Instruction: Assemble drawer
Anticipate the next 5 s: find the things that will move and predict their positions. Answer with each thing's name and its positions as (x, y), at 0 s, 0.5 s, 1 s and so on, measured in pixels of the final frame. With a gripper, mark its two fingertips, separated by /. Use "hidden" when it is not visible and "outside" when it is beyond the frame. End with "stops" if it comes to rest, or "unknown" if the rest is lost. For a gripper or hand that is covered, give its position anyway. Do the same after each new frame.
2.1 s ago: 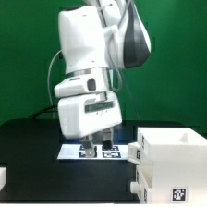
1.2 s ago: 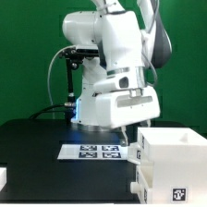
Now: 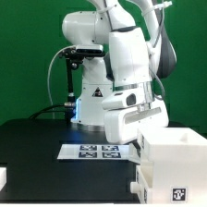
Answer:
small white drawer with knob: (153, 152) (138, 150) (122, 148) (112, 145) (90, 147) (81, 151) (72, 166) (57, 175) (49, 182) (48, 183) (48, 183)
gripper: (143, 155)/(146, 154) (116, 148)/(117, 148) (109, 148)/(110, 148) (86, 144)/(88, 144) (68, 144)/(70, 144) (59, 147)/(60, 147) (59, 162)/(60, 162) (62, 163)/(62, 163) (51, 171)/(50, 172) (53, 159)/(53, 161) (44, 154)/(63, 152)

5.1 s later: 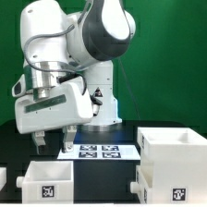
small white drawer with knob: (48, 183) (48, 183) (48, 183) (48, 183) (48, 183) (48, 183) (48, 183) (47, 183) (55, 177) (113, 157) (113, 159)
gripper: (43, 154)/(64, 152) (43, 158)/(77, 150) (43, 160)/(77, 151) (46, 160)/(68, 151) (43, 163)/(50, 154) (44, 172)/(43, 161) (38, 184)/(40, 171) (37, 181)/(38, 174) (46, 174)/(46, 173) (93, 156)/(93, 155) (96, 158)/(96, 157)

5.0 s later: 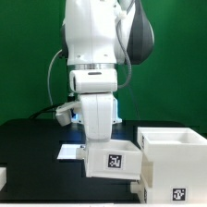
small white drawer with knob: (113, 159) (118, 163) (123, 163) (123, 163) (124, 163) (124, 164) (123, 164) (122, 163) (129, 162) (134, 163) (132, 164)
gripper: (96, 158)/(96, 157) (106, 159)/(106, 159) (113, 160)/(113, 159) (112, 161)/(112, 160) (110, 161)/(110, 161) (108, 164)/(108, 163) (106, 164)/(106, 163) (108, 163)/(107, 162) (113, 161)/(113, 161) (123, 161)/(123, 161) (122, 163)/(122, 159)

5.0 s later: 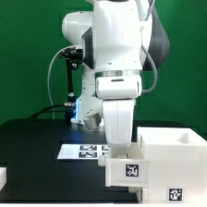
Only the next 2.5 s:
small white drawer with knob: (132, 164) (132, 164) (132, 164) (137, 164) (151, 163) (165, 162)
gripper: (122, 163)/(122, 159) (125, 143)/(125, 137) (81, 150)/(86, 143) (74, 166)/(82, 156) (107, 164)/(113, 153) (130, 164)/(136, 154)

